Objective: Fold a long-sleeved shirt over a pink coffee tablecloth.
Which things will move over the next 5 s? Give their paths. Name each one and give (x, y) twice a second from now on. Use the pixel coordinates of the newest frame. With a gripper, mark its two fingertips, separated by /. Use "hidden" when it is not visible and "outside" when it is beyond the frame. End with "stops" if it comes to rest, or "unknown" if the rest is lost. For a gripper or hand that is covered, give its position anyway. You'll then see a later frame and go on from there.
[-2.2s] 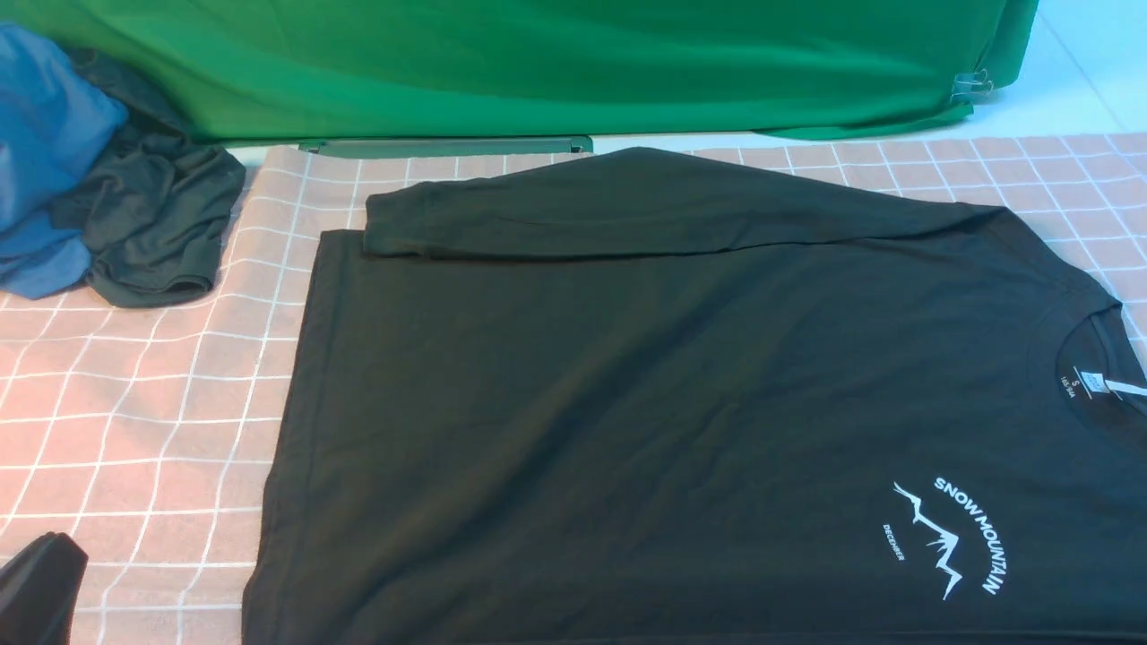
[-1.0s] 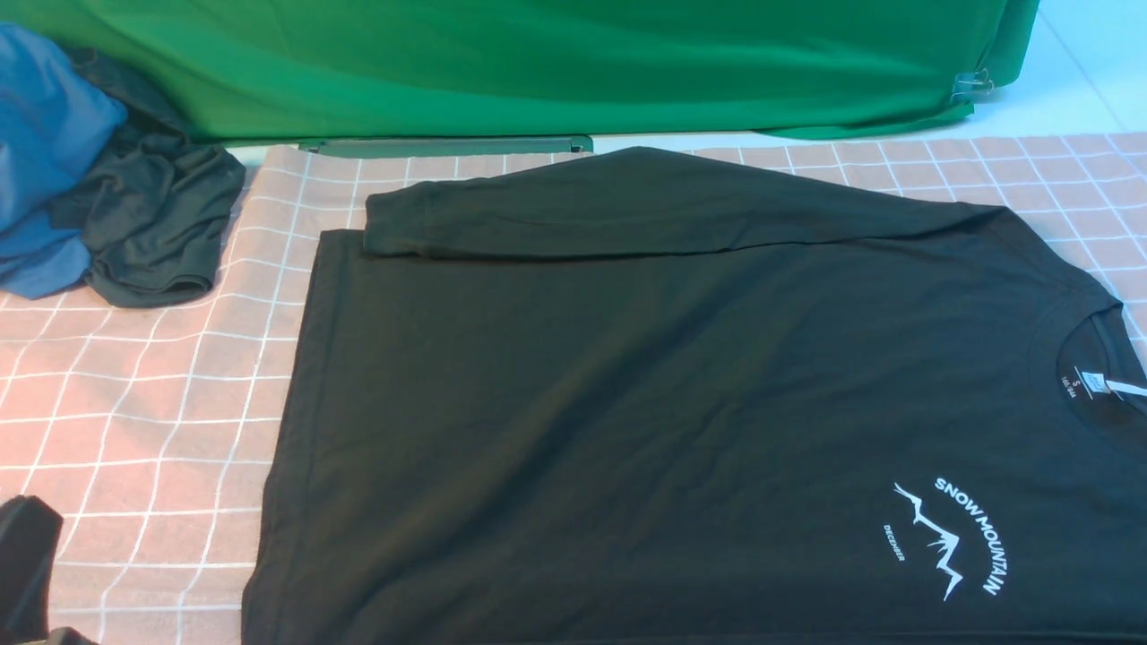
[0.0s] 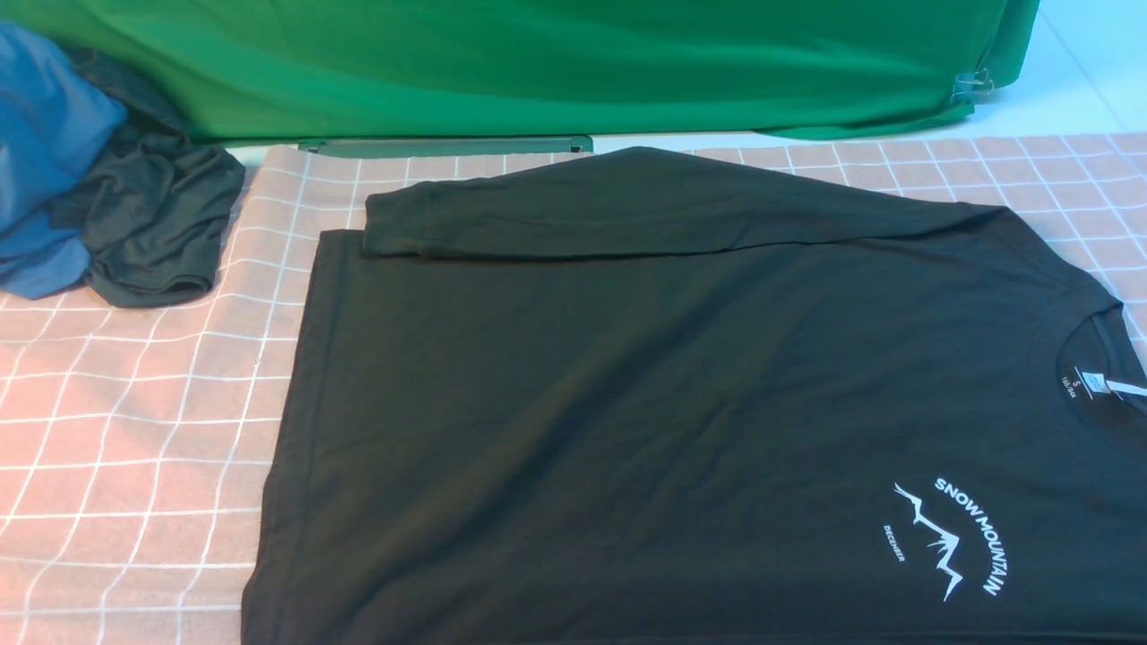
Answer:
robot's left gripper: outside (242, 538)/(244, 537) outside outside outside outside (406, 422)/(414, 421) (359, 307)/(366, 305) (369, 301)/(380, 300) (345, 346)/(364, 344) (432, 607)/(434, 607)
robot's right gripper: outside outside (1071, 390)/(1077, 389) (1070, 385)/(1076, 384) (1068, 390)/(1077, 388) (1067, 391)/(1078, 389) (1067, 391)/(1078, 389) (1065, 391)/(1079, 388) (1064, 393)/(1078, 391) (1052, 530)/(1063, 524) (923, 623)/(936, 610)

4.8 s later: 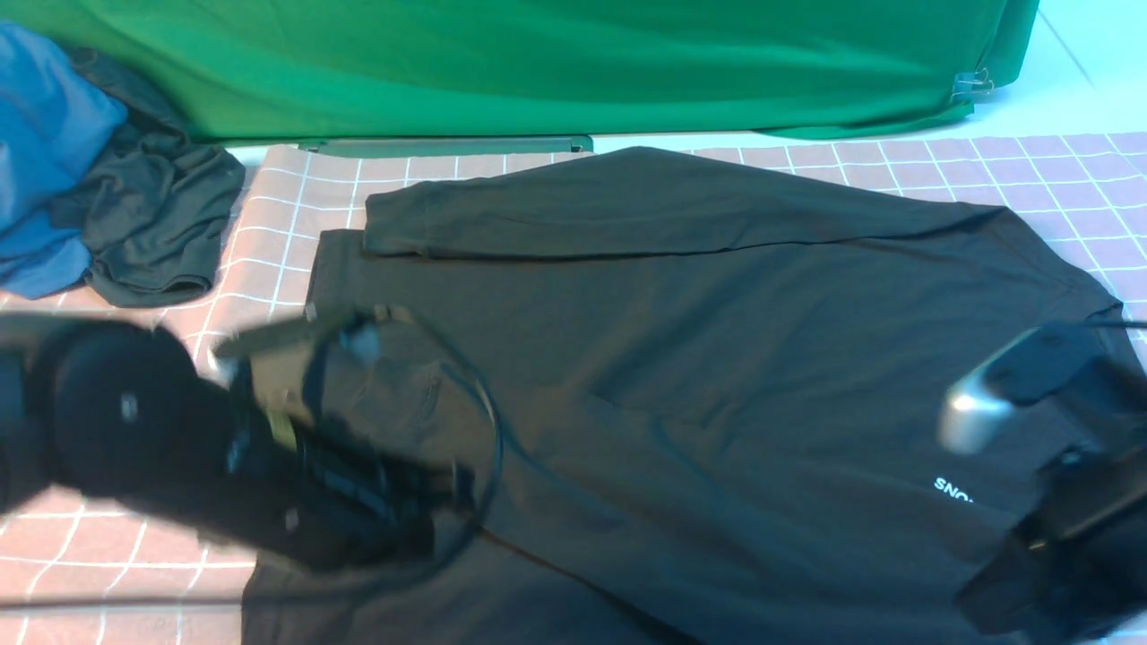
robot's left gripper: (419, 536)/(421, 535) (434, 608)/(436, 608) (439, 590)/(441, 590) (442, 577)/(444, 577) (440, 577)/(442, 577) (439, 578)/(441, 577) (403, 516)/(405, 515) (310, 197)/(312, 196) (344, 227)/(380, 214) (373, 237)/(389, 232) (361, 163)/(364, 162)
robot's right gripper: (973, 611)/(985, 599) outside outside outside outside outside outside (894, 602)/(898, 596) (898, 607)/(902, 602) (909, 620)/(914, 615) (917, 610)/(921, 604)

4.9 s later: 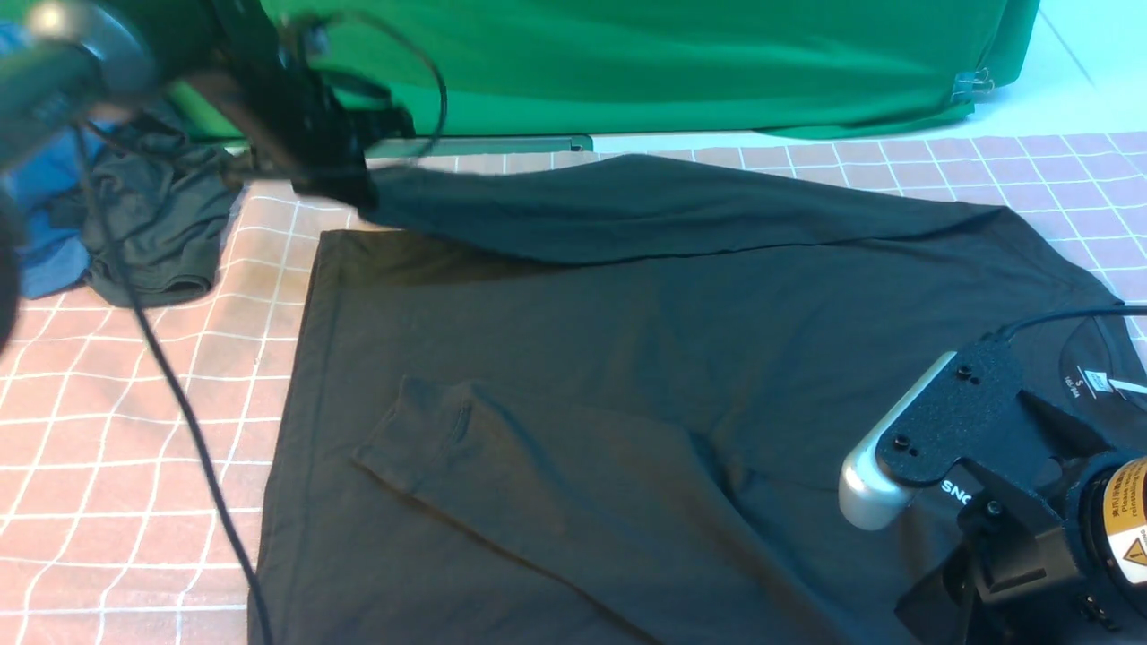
robot's left gripper: (367, 195)/(371, 194) (353, 171)/(357, 170) (336, 273)/(341, 272) (332, 396)/(336, 394) (329, 413)/(346, 407) (335, 443)/(369, 437) (437, 611)/(439, 611) outside stops
robot's right gripper: (911, 618)/(915, 612) (1045, 481)/(1050, 476) outside (1145, 426)/outside (1141, 423)/outside (1109, 501)/(1114, 499) (1115, 551)/(1135, 546) outside/(1132, 642) outside outside outside

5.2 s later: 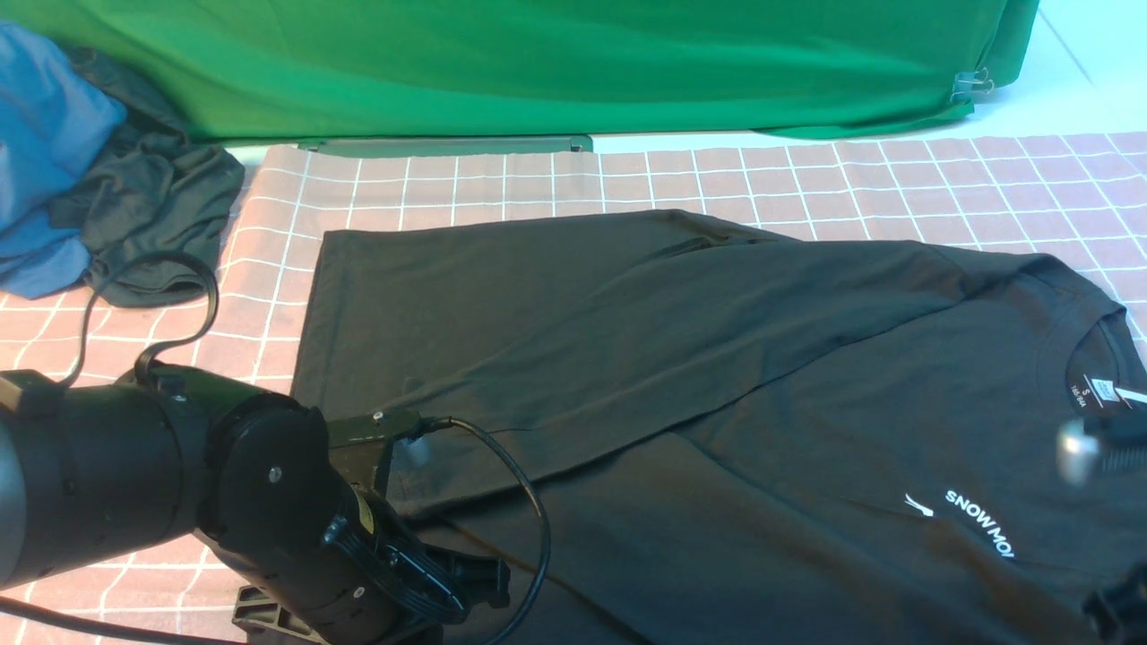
dark long-sleeved shirt: (699, 446) (699, 446) (699, 446) (699, 446) (699, 446) (699, 446) (706, 447) (722, 450) stops
robot's left gripper: outside outside outside (433, 643)/(435, 643) (436, 637)/(438, 637) (441, 626)/(444, 626) (441, 626)/(444, 626) (437, 634)/(439, 634) outside outside outside
robot's right gripper: outside (1097, 555)/outside (1130, 591)/outside outside outside (1137, 602)/outside outside outside outside (1086, 492)/outside (1083, 487)/outside

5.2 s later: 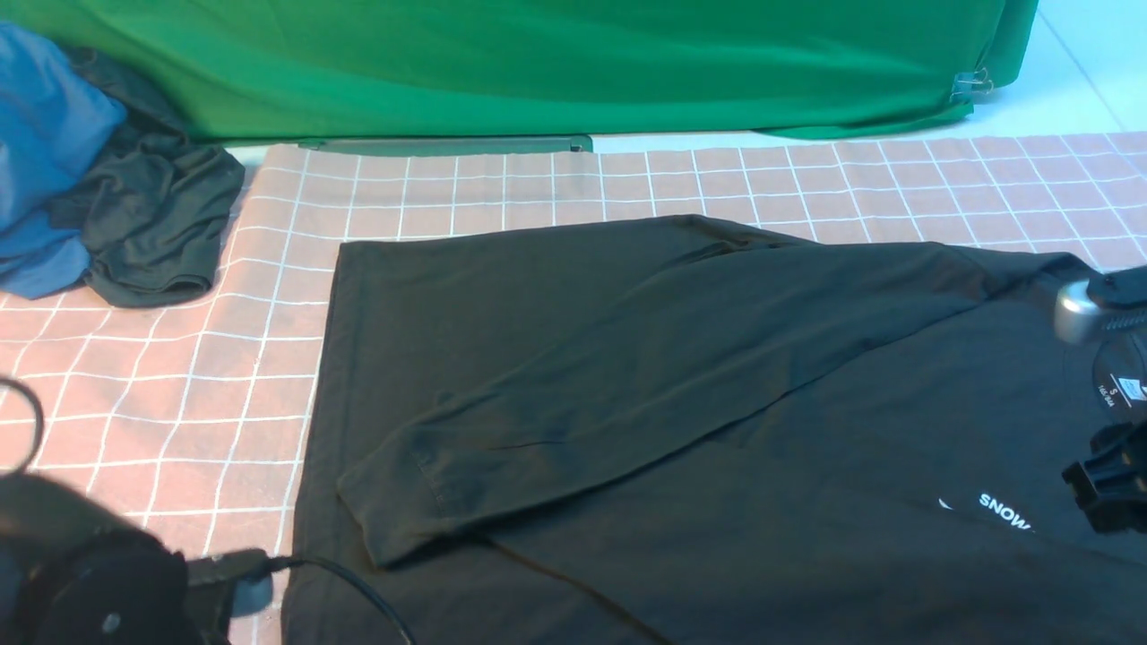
dark long-sleeved shirt: (722, 450) (692, 457) (692, 457) (692, 457) (692, 455) (695, 415) (698, 374) (695, 373) (695, 373) (695, 366) (692, 342)
robot's left gripper: outside outside outside outside (285, 590)/(290, 588) (244, 327)/(248, 324) (300, 219)/(304, 216) (311, 227)/(314, 224) (311, 231)/(314, 229) (312, 231)/(315, 229) (309, 178)/(312, 176)
robot's right gripper: (1094, 507)/outside outside outside outside outside (969, 493)/(974, 485) (900, 341)/(908, 336) (832, 306)/(874, 280) (743, 329)/(769, 295) (755, 281)/(760, 275) (799, 213)/(805, 208)

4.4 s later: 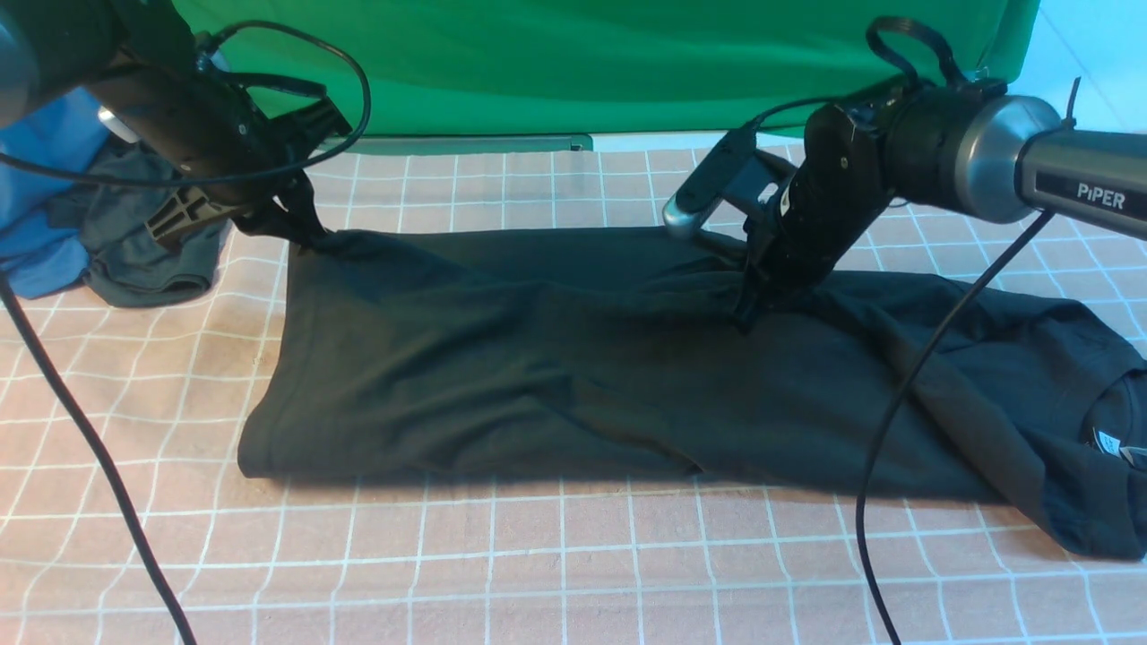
dark long-sleeved shirt: (695, 373) (693, 348) (690, 324) (699, 336) (705, 347) (703, 349) (701, 349) (695, 349) (689, 349) stops
robot's left gripper: (311, 231)/(314, 229) (307, 195)/(310, 193) (314, 166)/(317, 163) (301, 178)/(332, 156) (427, 276)/(428, 276) (420, 389)/(422, 389) (420, 388)/(422, 388) (420, 389)/(421, 389) (417, 401)/(419, 401) (420, 410)/(422, 410) (416, 398)/(417, 397)
robot's right gripper: (755, 297)/(761, 289) (787, 220)/(792, 215) (792, 181)/(797, 176) (775, 184)/(809, 156) (964, 256)/(969, 254) (954, 393)/(1019, 383) (953, 397)/(964, 395) (1023, 272)/(1032, 269) (1034, 240)/(1060, 229) (1101, 266)/(1123, 262) outside

